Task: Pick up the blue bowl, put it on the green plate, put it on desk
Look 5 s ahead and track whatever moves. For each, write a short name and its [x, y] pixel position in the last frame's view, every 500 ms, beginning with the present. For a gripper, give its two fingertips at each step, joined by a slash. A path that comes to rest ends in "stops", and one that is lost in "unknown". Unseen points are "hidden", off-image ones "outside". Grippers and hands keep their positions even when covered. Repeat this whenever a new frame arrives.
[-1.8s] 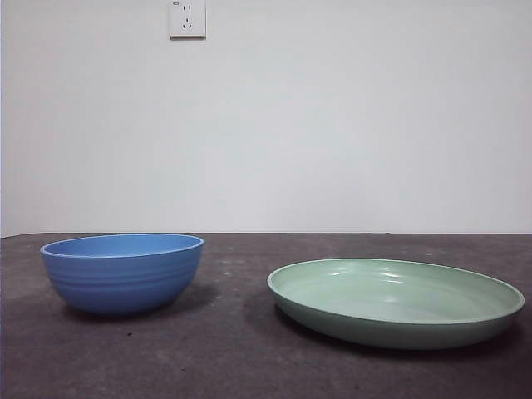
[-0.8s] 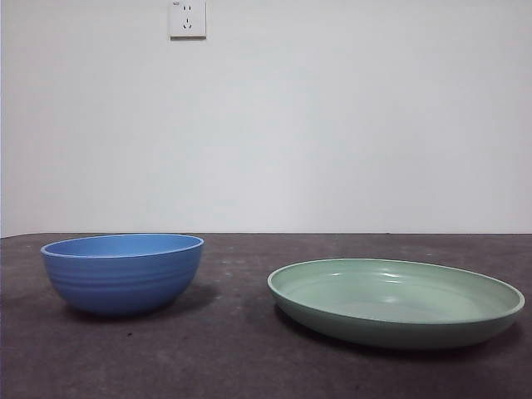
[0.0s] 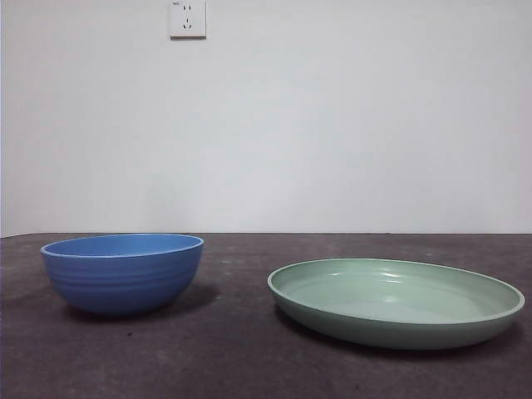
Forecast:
blue bowl: [122, 273] [122, 273] [122, 273] [122, 273] [122, 273] [122, 273] [122, 273] [128, 260] [225, 187] [381, 223] [395, 264]
left gripper: outside outside outside outside [93, 138]/[13, 184] [101, 253]/[13, 273] [76, 267]/[35, 280] [77, 255]/[64, 257] [173, 184]/[163, 186] [319, 214]/[309, 216] [328, 248]/[319, 250]

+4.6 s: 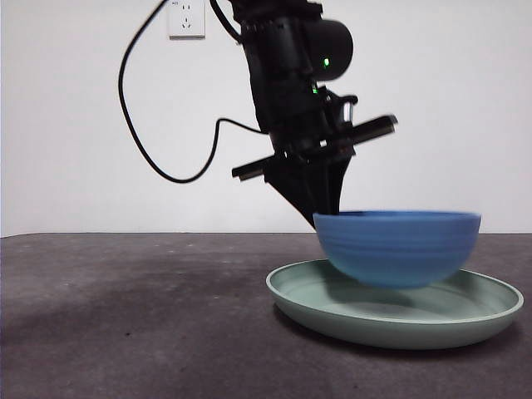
blue bowl: [397, 249] [394, 268] [391, 273] [391, 273] [391, 273] [391, 273] [391, 273] [391, 273] [383, 273] [381, 273] [371, 270]
left gripper: [331, 235]/[322, 237] [327, 252]/[318, 253] [357, 244]/[301, 251] outside outside outside outside outside outside outside outside
right gripper: outside outside outside outside outside outside [523, 166]/[530, 179] [502, 240]/[530, 253] [473, 278]/[522, 291] [470, 297]/[506, 299] [468, 298]/[488, 294]

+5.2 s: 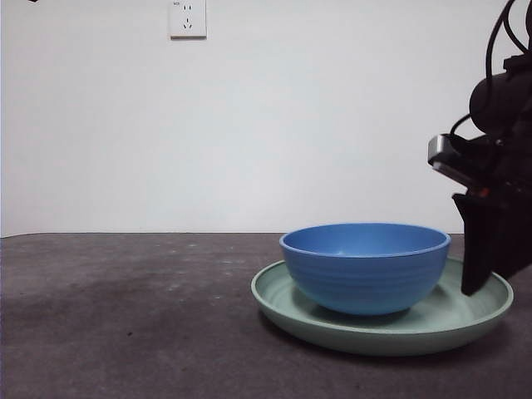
blue bowl: [365, 268] [277, 214] [227, 258] [223, 261] [225, 265] stops
green plate: [382, 303] [287, 245] [235, 288] [230, 289] stops
right gripper: [466, 294]/[481, 290] [373, 234]/[386, 230] [324, 280]/[336, 276] [317, 282]/[330, 278] [352, 195]/[414, 211] [427, 49]/[505, 92] outside outside outside outside outside

